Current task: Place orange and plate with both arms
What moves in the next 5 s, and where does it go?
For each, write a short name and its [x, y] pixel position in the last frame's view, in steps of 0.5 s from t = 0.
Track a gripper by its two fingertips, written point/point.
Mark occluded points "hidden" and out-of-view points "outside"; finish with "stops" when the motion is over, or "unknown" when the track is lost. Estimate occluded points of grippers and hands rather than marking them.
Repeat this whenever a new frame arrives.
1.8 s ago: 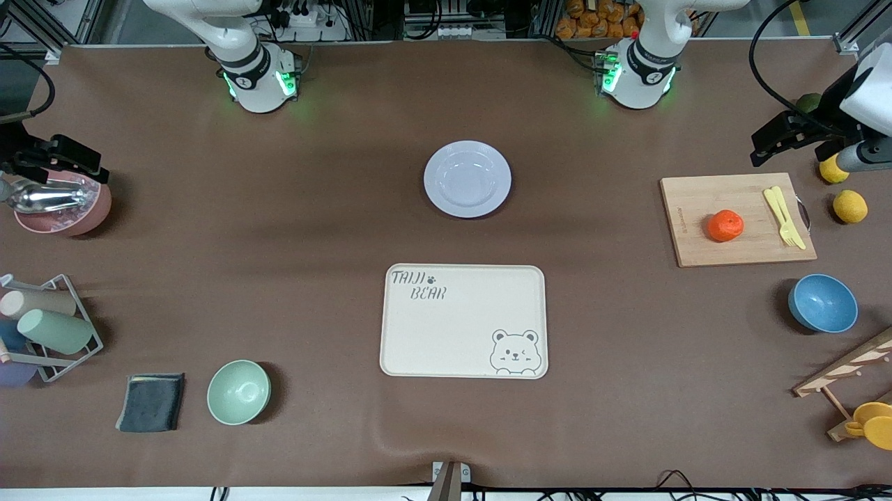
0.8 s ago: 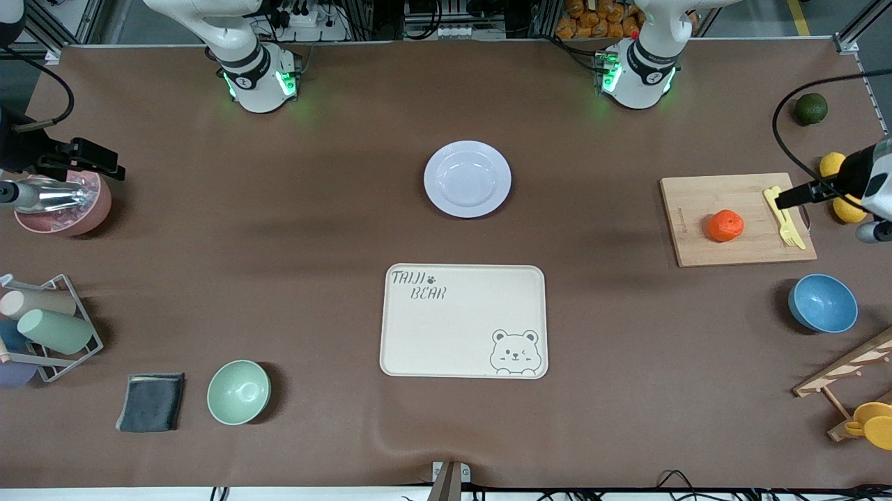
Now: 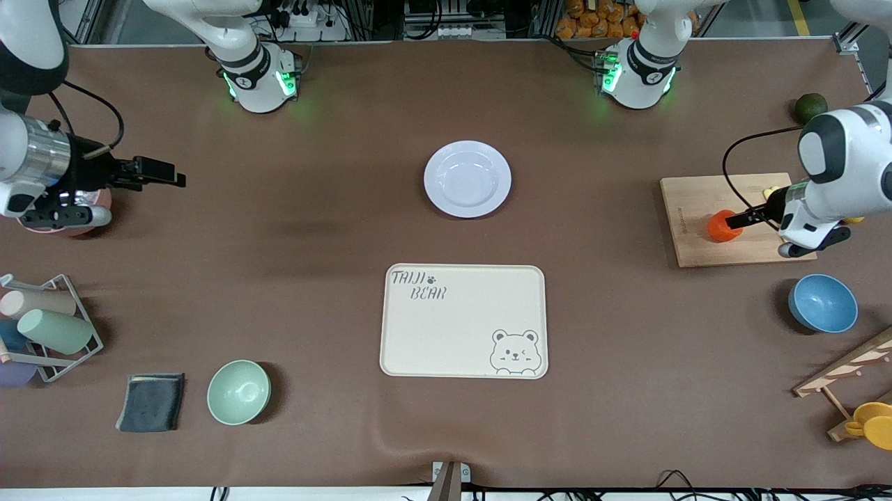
orange: [725, 225] [725, 225] [725, 225] [725, 225] [725, 225] [726, 225] [712, 220] [621, 204] [527, 178] hidden hidden
robot's left gripper: [730, 222]/[765, 209] [732, 224]/[767, 211] [729, 225]/[764, 212] [719, 227]/[751, 214] [714, 229]/[746, 216] [715, 228]/[738, 219] [699, 222]/[725, 216] [615, 212]/[642, 207] [513, 178]/[540, 169] [463, 162]/[485, 149] [459, 177]/[480, 164]
robot's right gripper: [144, 186]/[184, 182] [182, 205]/[221, 199] [207, 199]/[247, 189] [196, 202]/[238, 195] [199, 199]/[241, 197] [201, 199]/[246, 198] [173, 213]/[217, 216] [257, 185]/[296, 183] [284, 216]/[319, 216] [306, 221]/[336, 225] [349, 200]/[376, 204]

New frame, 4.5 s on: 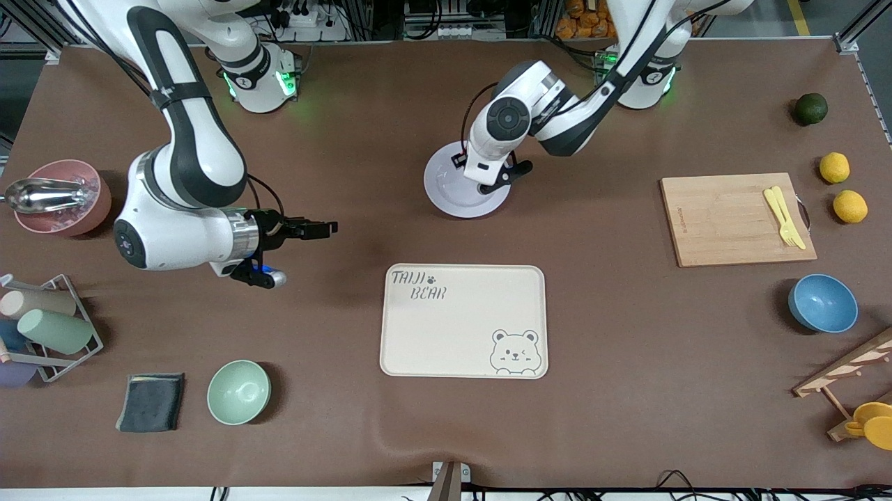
orange: hidden hidden hidden [470, 180] [470, 180] [470, 180] [470, 180] [476, 187] [474, 217] [471, 263] [467, 308]
white plate: [467, 178] [467, 178] [467, 178] [467, 178] [467, 178] [467, 178] [467, 178] [475, 182] [476, 203] [472, 249] [468, 294]
robot's left gripper: [464, 161]/[487, 149] [459, 177]/[480, 164] [457, 183]/[479, 169] [458, 203]/[486, 182] [519, 228]/[550, 202] [595, 240]/[634, 217] [676, 222]/[723, 203] [751, 185]/[806, 174] [771, 162]/[831, 157] [766, 163]/[827, 159] [761, 165]/[821, 161]
robot's right gripper: [305, 221]/[336, 226] [347, 201]/[374, 204] [384, 180]/[408, 179] [392, 177]/[413, 173] [406, 180]/[426, 176] [418, 177]/[438, 174] [430, 179]/[449, 177] [446, 183]/[449, 182] [446, 199]/[448, 199] [445, 248]/[447, 247] [436, 295]/[438, 294]

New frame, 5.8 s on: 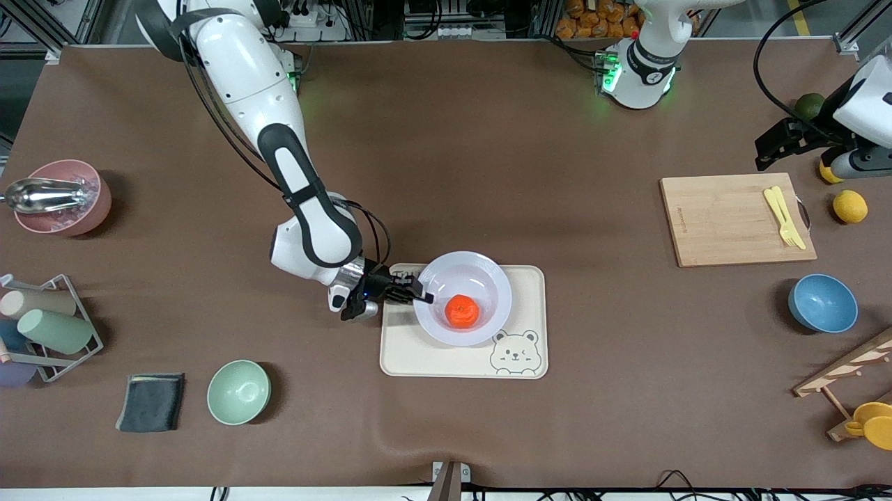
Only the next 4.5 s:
robot's right gripper: [430, 301]/[433, 300] [428, 310]/[435, 308] [367, 344]/[394, 328] [275, 368]/[309, 344] [186, 336]/[222, 310] [105, 295]/[148, 273] [31, 225]/[80, 213] [25, 173]/[77, 175] stops

